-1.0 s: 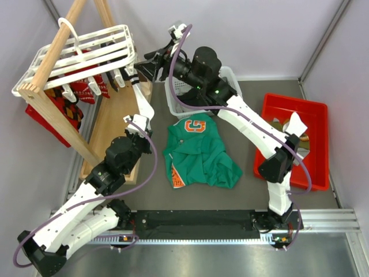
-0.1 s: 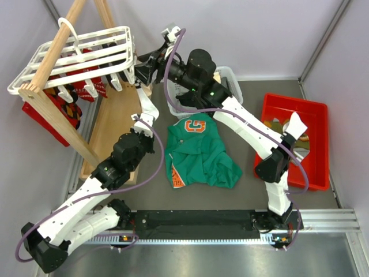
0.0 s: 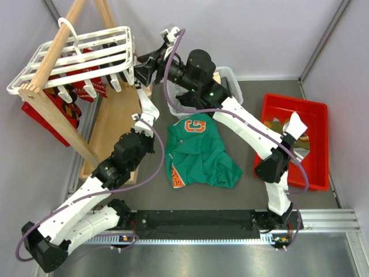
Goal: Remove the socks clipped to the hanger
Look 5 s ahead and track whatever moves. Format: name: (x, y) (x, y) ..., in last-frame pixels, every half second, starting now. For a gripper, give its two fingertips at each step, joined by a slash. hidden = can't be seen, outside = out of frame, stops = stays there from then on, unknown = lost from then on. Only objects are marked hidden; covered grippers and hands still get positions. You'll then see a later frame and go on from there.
white sock with black stripes: (147, 104) (148, 103) (150, 102) (151, 102) (151, 102) (147, 101) (148, 121) (152, 145) (155, 145) (158, 147) (157, 143)
robot's left gripper: (154, 132)/(154, 132) (155, 132)/(155, 132) (156, 130)/(156, 130) (157, 130)/(157, 130) (158, 130)/(158, 130) (158, 130)/(158, 130) (158, 131)/(158, 131) (158, 140)/(158, 140) (168, 150)/(168, 150) (169, 151)/(169, 151) (167, 147)/(167, 147)
robot's right gripper: (127, 70)/(136, 61) (126, 73)/(139, 64) (129, 62)/(144, 54) (127, 67)/(141, 59) (127, 69)/(139, 62) (130, 60)/(130, 60) (128, 62)/(131, 60) (151, 98)/(165, 88) (178, 157)/(184, 139) (166, 176)/(167, 156) (157, 173)/(158, 153)

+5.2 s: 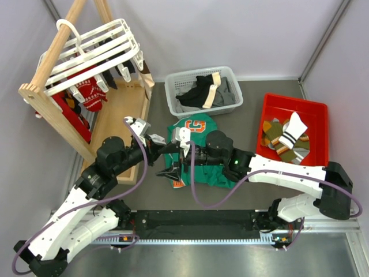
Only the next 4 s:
white sock with black stripes: (157, 141) (162, 145) (164, 147) (165, 147) (175, 143) (220, 121) (273, 123) (287, 131) (284, 134)
white plastic clip hanger: (85, 58) (82, 59) (81, 59) (79, 60) stops
robot's left gripper: (168, 146)/(168, 146) (174, 150)/(174, 150) (176, 153)/(176, 153) (178, 155)/(178, 155) (172, 146)/(178, 154) (168, 141)/(181, 156) (165, 141)/(181, 153) (160, 140)/(176, 151) (160, 135)/(177, 146)
robot's right gripper: (157, 172)/(160, 152) (172, 155)/(181, 136) (169, 148)/(179, 128) (165, 143)/(165, 143) (176, 133)/(176, 133) (224, 106)/(224, 106) (308, 100)/(308, 100) (286, 114)/(305, 124) (274, 111)/(293, 120)

